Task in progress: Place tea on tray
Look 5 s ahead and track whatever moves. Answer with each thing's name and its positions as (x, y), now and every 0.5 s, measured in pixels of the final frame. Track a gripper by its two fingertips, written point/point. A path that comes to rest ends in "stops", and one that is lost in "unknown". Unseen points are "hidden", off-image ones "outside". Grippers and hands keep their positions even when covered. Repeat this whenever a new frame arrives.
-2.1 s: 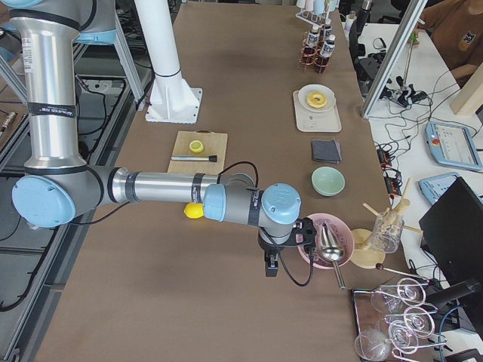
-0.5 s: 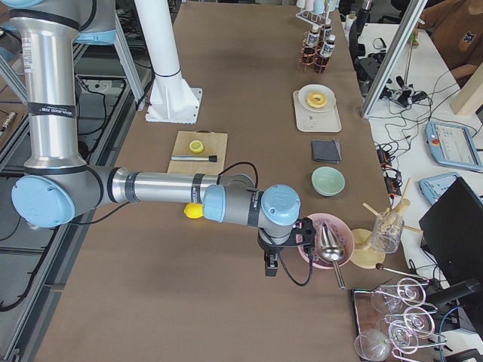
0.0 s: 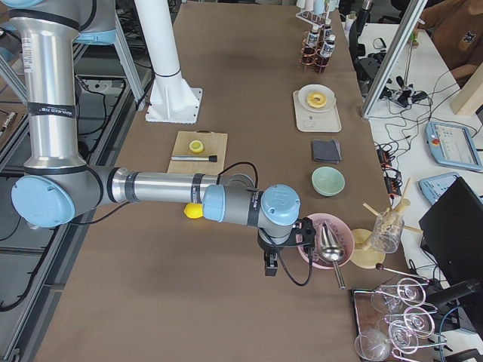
robot's left gripper: outside outside outside outside outside outside outside/(294, 5) (304, 9)/(300, 17) (311, 16)/(308, 24) (316, 21)/(314, 29) (314, 26)/(313, 32)

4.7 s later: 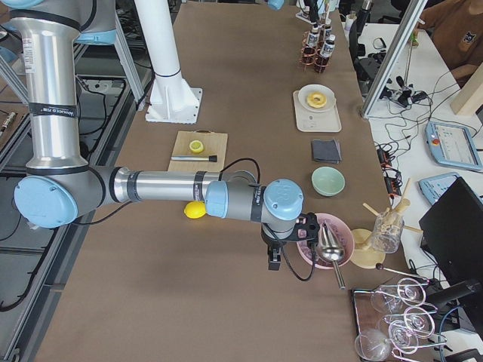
dark tea bottle with white cap: (309, 47) (309, 47) (309, 47) (310, 47) (310, 46) (310, 45) (312, 40) (314, 32) (314, 23) (312, 14) (300, 11)
robot's left gripper: (316, 22)/(314, 30) (314, 27)/(312, 34) (314, 30)/(313, 36) (316, 27)/(314, 32) (316, 27)/(314, 32) (315, 28)/(314, 32) (317, 28)/(316, 31) (321, 18)/(321, 21) (322, 7)/(322, 10) outside outside

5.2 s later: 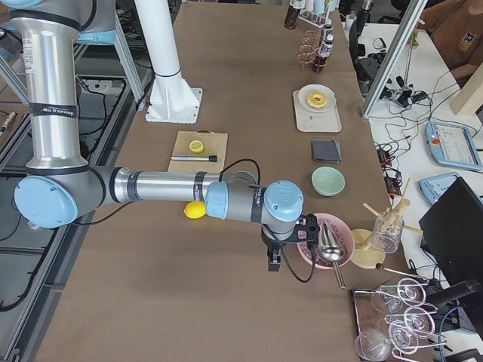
dark tea bottle with white cap: (294, 11) (285, 33) (276, 55) (270, 69) (265, 82) (261, 90) (259, 92) stops
robot's left gripper: outside (287, 12)/(288, 14) (277, 39)/(278, 42) (272, 57)/(272, 61) (266, 68)/(266, 72) (262, 72)/(261, 76) (260, 75)/(259, 79) (260, 77)/(259, 81) (260, 77)/(259, 82) (259, 71)/(257, 82) (267, 63)/(265, 73)

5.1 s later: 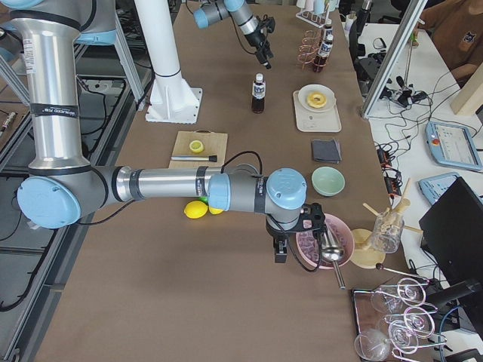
robot's left gripper: (269, 61)/(267, 71) (283, 48)/(280, 58) (287, 35)/(285, 45) (284, 18)/(285, 28) outside/(288, 5) outside outside outside stops
robot's right gripper: (277, 227)/(278, 256) (279, 223)/(280, 252) (279, 221)/(280, 249) (282, 208)/(283, 235) (284, 189)/(288, 214) (292, 163)/(297, 185) (292, 104)/(296, 123) (277, 77)/(280, 93) (262, 60)/(263, 73) (258, 58)/(258, 70) (259, 61)/(259, 73)

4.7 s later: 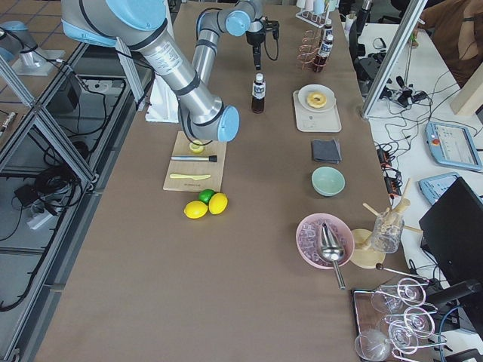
dark tea bottle with white cap: (258, 94) (258, 94) (258, 94) (258, 94) (258, 94) (259, 94) (261, 94) (275, 96) (297, 99) (320, 102) (324, 106)
robot's right gripper: (257, 59)/(258, 71) (260, 62)/(260, 73) (260, 65)/(261, 75) (260, 69)/(260, 79) (259, 73)/(259, 82) (258, 75)/(257, 82) (259, 77)/(259, 81) (272, 68)/(272, 72) (304, 69)/(305, 73) (329, 81)/(330, 86) (326, 87)/(327, 92)

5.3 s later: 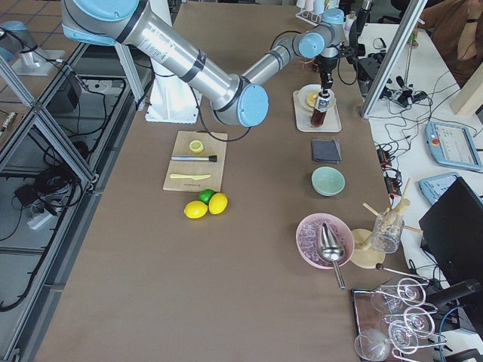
robot's right gripper: (323, 89)/(324, 94) (321, 93)/(323, 97) (323, 85)/(326, 95) (317, 68)/(320, 82) (299, 97)/(301, 110) (285, 172)/(294, 189) (263, 227)/(267, 254) (256, 239)/(258, 268) stops

